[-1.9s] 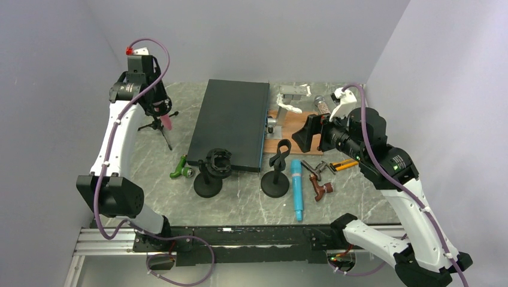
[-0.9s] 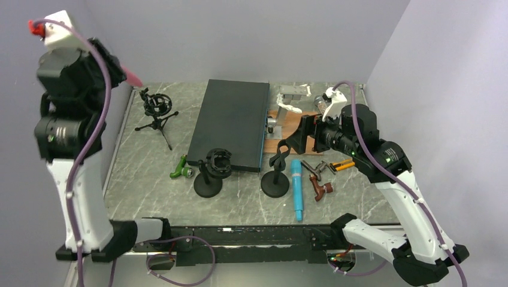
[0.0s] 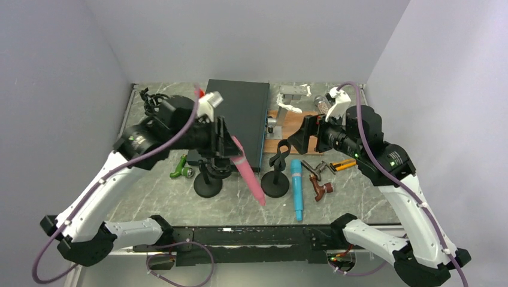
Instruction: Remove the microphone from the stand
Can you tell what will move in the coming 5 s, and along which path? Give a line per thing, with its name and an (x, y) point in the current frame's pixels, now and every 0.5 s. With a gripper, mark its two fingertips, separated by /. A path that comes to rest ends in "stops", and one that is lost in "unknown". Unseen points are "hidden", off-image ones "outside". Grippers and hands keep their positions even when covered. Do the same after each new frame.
pink microphone: (246, 169) (252, 191) (264, 195) stops
black round-base shock mount stand: (212, 172) (212, 172) (212, 172) (212, 172) (226, 177) (232, 179) stops
robot's left gripper: (233, 152)/(241, 153) (242, 171)/(252, 170) (249, 182)/(258, 177) (249, 185)/(258, 180) (246, 169)/(266, 159) (242, 140)/(262, 139) (183, 107)/(206, 106) (126, 123)/(152, 114) (123, 95)/(137, 83) (134, 96)/(141, 84) (140, 110)/(146, 98)
robot's right gripper: (290, 138)/(312, 132) (300, 137)/(324, 135) (301, 140)/(324, 142) (304, 145)/(326, 148) (302, 144)/(324, 147) (298, 142)/(321, 143) (296, 140)/(320, 139) (294, 142)/(317, 138) (286, 143)/(309, 138) (278, 134)/(301, 131) (274, 118)/(297, 120)

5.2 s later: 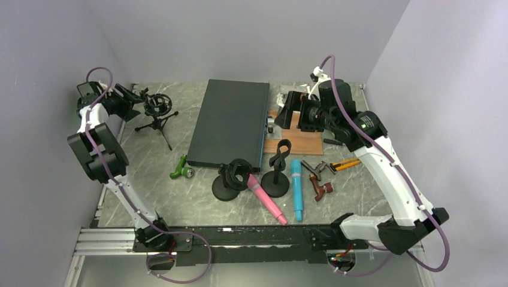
black tripod microphone stand: (157, 116) (158, 119) (159, 137) (160, 144) (158, 144) (155, 140) stops
robot's left gripper: (140, 112)/(146, 100) (153, 123)/(159, 113) (156, 148)/(163, 135) (146, 156)/(154, 141) (124, 166)/(135, 149) (142, 170)/(151, 155) (149, 156)/(156, 145) (147, 153)/(153, 142) (148, 148)/(151, 143) (151, 143)/(152, 141) (154, 140)/(153, 138)
robot's right gripper: (276, 120)/(300, 123) (290, 132)/(314, 130) (286, 137)/(309, 133) (277, 139)/(298, 134) (275, 141)/(296, 136) (274, 143)/(294, 137) (274, 153)/(294, 145) (279, 151)/(301, 141) (283, 146)/(306, 136) stops

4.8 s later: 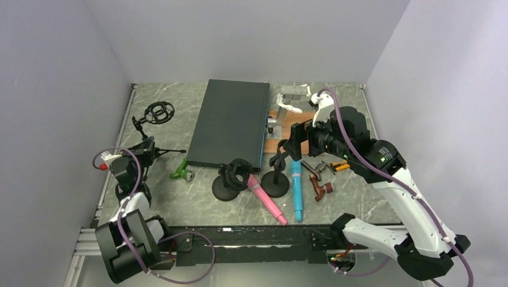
black tripod microphone stand: (156, 138) (157, 139) (156, 142) (156, 143) (156, 142) (158, 140) (160, 139) (160, 147) stops
robot's left gripper: (153, 140)/(152, 138) (154, 140)/(152, 139) (151, 148)/(148, 133) (144, 154)/(147, 142) (149, 148)/(150, 144) (153, 142)/(152, 141) (158, 144)/(153, 136) (150, 158)/(150, 145) (149, 156)/(153, 145) (152, 139)/(164, 132) (165, 127)/(181, 129)
robot's right gripper: (285, 146)/(307, 136) (286, 146)/(309, 136) (288, 146)/(312, 136) (290, 146)/(313, 136) (291, 146)/(314, 136) (291, 146)/(315, 136) (291, 146)/(315, 137) (291, 147)/(315, 137) (289, 148)/(312, 138) (300, 143)/(326, 135) (334, 153)/(361, 156)

